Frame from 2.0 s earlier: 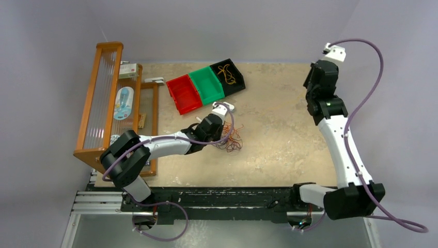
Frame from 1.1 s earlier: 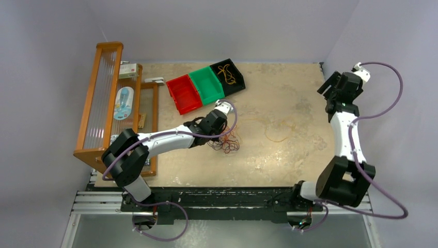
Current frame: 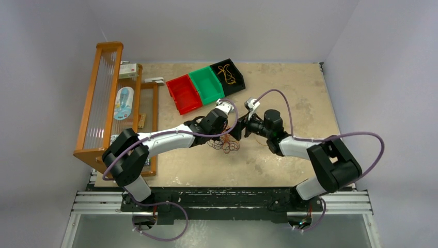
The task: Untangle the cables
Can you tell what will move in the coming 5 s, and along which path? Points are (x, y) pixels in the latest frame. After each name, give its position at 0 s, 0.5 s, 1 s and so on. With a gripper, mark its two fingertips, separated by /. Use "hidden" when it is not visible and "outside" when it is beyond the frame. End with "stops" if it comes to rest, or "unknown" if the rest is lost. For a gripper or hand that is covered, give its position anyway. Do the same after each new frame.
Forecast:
yellow cable: (260, 134) (260, 134) (260, 134) (260, 134) (261, 133) (264, 132) (275, 129) (274, 127) stops
robot's left gripper: (217, 132)/(217, 132) (217, 132)/(217, 132) (217, 132)/(217, 132) (217, 132)/(218, 132) (218, 131)/(221, 132) (219, 132)/(224, 135) (219, 132)/(222, 134) (215, 129)/(222, 132) (215, 127)/(222, 130) (214, 127)/(221, 130) (213, 123)/(220, 126)
robot's right gripper: (226, 129)/(235, 121) (223, 122)/(229, 116) (221, 122)/(226, 117) (221, 123)/(224, 120) (227, 112)/(227, 112) (250, 106)/(250, 106) (279, 107)/(279, 107) (274, 116)/(287, 122) (273, 117)/(288, 123) (274, 119)/(286, 123) (278, 120)/(280, 121)

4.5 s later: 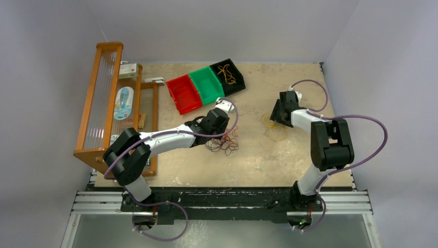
robot's left gripper: (214, 127)/(221, 130) (213, 123)/(220, 126) (211, 122)/(220, 125) (205, 115)/(215, 117) stops
robot's right gripper: (275, 119)/(286, 123) (278, 120)/(279, 121) (281, 111)/(281, 111) (284, 97)/(284, 97) (282, 93)/(282, 93) (274, 125)/(282, 128) (272, 127)/(286, 131) (271, 124)/(288, 128) (271, 130)/(288, 134) (273, 124)/(285, 128) (278, 124)/(278, 124)

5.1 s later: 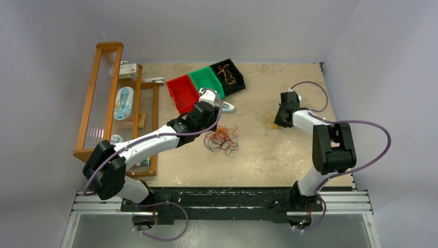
yellow cable: (272, 122) (253, 101) (234, 80) (225, 72) (224, 74) stops
orange cable: (223, 135) (223, 135) (223, 135) (223, 135) (223, 135) (223, 135) (223, 135) (226, 136) (231, 138) stops
orange cable: (222, 138) (222, 138) (222, 138) (222, 138) (222, 138) (222, 138) (222, 138) (224, 139) (229, 140) stops
robot's left gripper: (205, 118)/(215, 120) (198, 119)/(208, 119) (187, 114)/(198, 114) (175, 113)/(187, 111) (175, 114)/(187, 112) (175, 115)/(190, 113) (182, 117)/(197, 117) (205, 129)/(218, 131) (222, 138)/(232, 141) (215, 126)/(226, 129) (213, 131)/(224, 134)
robot's right gripper: (279, 123)/(279, 123) (281, 84)/(281, 84) (243, 63)/(243, 63) (238, 69)/(238, 69) (227, 78)/(227, 78) (225, 80)/(231, 78) (233, 70)/(243, 68) (242, 103)/(254, 101) (242, 120)/(252, 119) (239, 127)/(249, 127) (242, 131)/(244, 131)

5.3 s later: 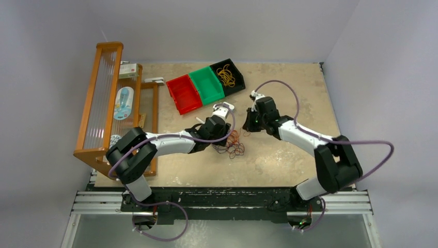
orange cable: (235, 138) (242, 123) (261, 107) (293, 98) (299, 98) (295, 100) (288, 104) (281, 109) (276, 115) (272, 122) (266, 125)
dark purple cable: (229, 146) (230, 144) (236, 138) (243, 138) (243, 139) (241, 139) (239, 139) (237, 138) (233, 139) (226, 140) (225, 140)
orange cable: (231, 140) (232, 138) (236, 135) (238, 134) (237, 133) (235, 133) (234, 133) (232, 133) (230, 134) (226, 137) (226, 137)
robot's left gripper: (215, 134)/(226, 138) (219, 136)/(225, 139) (221, 135)/(223, 136) (222, 134)/(223, 135) (222, 134)/(222, 134) (219, 111)/(227, 114) (245, 122)/(251, 129) (255, 134)/(259, 139) (240, 140)/(240, 141) (235, 140)/(235, 141) (235, 140)/(235, 140)
robot's right gripper: (244, 127)/(244, 127) (260, 84)/(260, 84) (294, 62)/(294, 62) (350, 47)/(350, 47) (373, 44)/(373, 44) (316, 47)/(316, 47) (301, 52)/(301, 52) (303, 66)/(303, 66) (310, 88)/(310, 88) (310, 92)/(319, 98) (266, 119)/(275, 124)

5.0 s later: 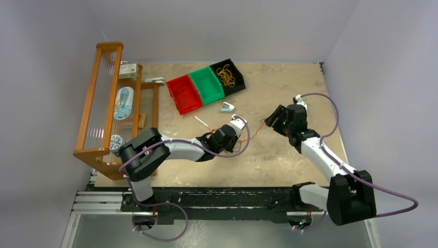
orange cable: (266, 125) (266, 125) (265, 124) (268, 104) (276, 73) (276, 77) (246, 73) (217, 70) (206, 79) (206, 83) (212, 80)
robot's left gripper: (235, 140)/(235, 140) (235, 140)/(235, 140) (235, 140)/(235, 140) (232, 139)/(234, 141) (231, 139)/(234, 141) (230, 133)/(235, 136) (204, 112)/(215, 113) (167, 110)/(179, 107) (153, 113)/(166, 108) stops
robot's right gripper: (266, 120)/(275, 125) (261, 116)/(267, 122) (257, 119)/(261, 123) (263, 102)/(263, 102) (294, 63)/(294, 63) (281, 67)/(281, 67) (254, 65)/(254, 65) (216, 59)/(216, 59) (199, 71)/(199, 71) (204, 74)/(204, 74) (211, 74)/(211, 74)

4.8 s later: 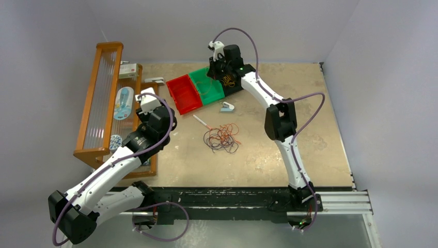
orange cable: (209, 82) (218, 75) (212, 79) (207, 84) stops
robot's left gripper: (152, 115)/(165, 110) (154, 115)/(166, 111) (155, 115)/(167, 111) (155, 115)/(168, 111) (155, 115)/(168, 111) (156, 116)/(170, 111) (160, 116)/(174, 112) (160, 116)/(174, 112) (160, 116)/(174, 112) (162, 116)/(176, 112) (188, 117)/(202, 116)
robot's right gripper: (208, 75)/(208, 75) (219, 70)/(219, 70) (208, 76)/(208, 76) (201, 79)/(201, 79) (202, 80)/(206, 77) (204, 68)/(211, 65) (208, 76)/(214, 73) (209, 79)/(210, 78) (207, 83)/(207, 83) (210, 78)/(213, 76) (229, 96)/(239, 92)

